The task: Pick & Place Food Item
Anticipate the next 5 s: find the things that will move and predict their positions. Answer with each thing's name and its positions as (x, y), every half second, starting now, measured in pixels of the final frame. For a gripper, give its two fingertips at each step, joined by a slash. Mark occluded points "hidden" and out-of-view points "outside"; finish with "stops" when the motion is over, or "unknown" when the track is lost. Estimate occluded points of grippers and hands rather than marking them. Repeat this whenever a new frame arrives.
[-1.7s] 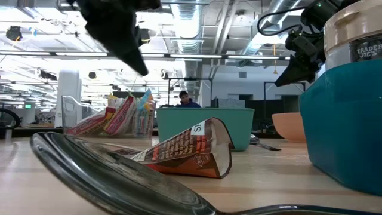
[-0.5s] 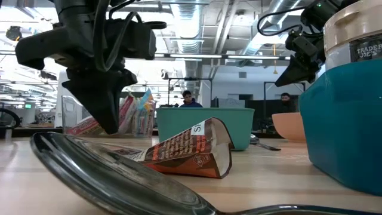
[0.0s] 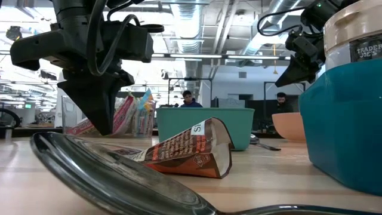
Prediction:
metal spoon: (98, 149) (98, 149) (98, 149) (98, 149) (98, 149) (98, 149) (98, 149) (98, 149) (101, 144) (134, 89) (159, 74)
robot's left gripper: (107, 134)/(107, 134) (109, 133)/(104, 134) (111, 133)/(100, 135) (105, 145)/(96, 148) (100, 150)/(92, 152) (97, 151)/(95, 151) (98, 151)/(97, 151) (98, 151)/(97, 151) (102, 145)/(101, 145) (131, 93)/(131, 93) (169, 58)/(169, 57)

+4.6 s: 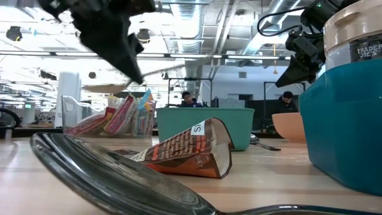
metal spoon: (141, 78) (164, 74) (186, 70) (209, 66) (209, 86) (209, 107) (209, 111) (211, 118) (214, 126) stops
robot's left gripper: (141, 82)/(141, 81) (177, 53)/(177, 52) (200, 41)/(200, 41) (216, 68)/(217, 68) (218, 99)/(219, 99) (206, 116)/(207, 116) (204, 118)/(205, 118) (204, 119)/(206, 119) (206, 117)/(208, 118) (215, 107)/(217, 107) (224, 97)/(224, 97)

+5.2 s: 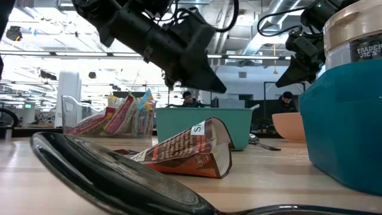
robot's left gripper: (224, 90)/(224, 90) (213, 39)/(213, 39) (167, 13)/(167, 13) (51, 32)/(51, 32) outside outside outside outside outside outside outside

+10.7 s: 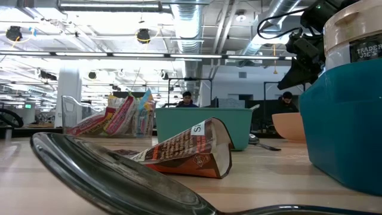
robot's left gripper: outside outside outside outside outside outside outside outside outside outside (16, 103)/(20, 98)

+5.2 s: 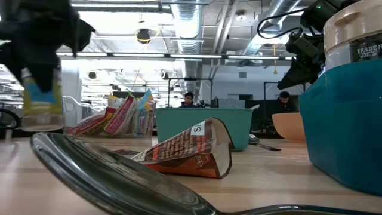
spice jar with yellow label: (42, 93) (91, 76) (140, 64) (164, 53) (177, 55) (188, 60) (196, 63) stops
robot's left gripper: (39, 98)/(47, 91) (94, 81)/(107, 67) (135, 73)/(147, 58) (164, 60)/(173, 46) (179, 61)/(188, 46) (191, 74)/(200, 59) (193, 72)/(201, 57) stops
robot's right gripper: (278, 88)/(278, 88) (277, 87)/(277, 87) (272, 81)/(272, 81) (263, 61)/(263, 61) (252, 44)/(252, 44) (235, 54)/(235, 54) (215, 58)/(216, 58) (204, 58)/(208, 57) (204, 58)/(208, 61) (202, 65)/(206, 67) (191, 72)/(196, 71)

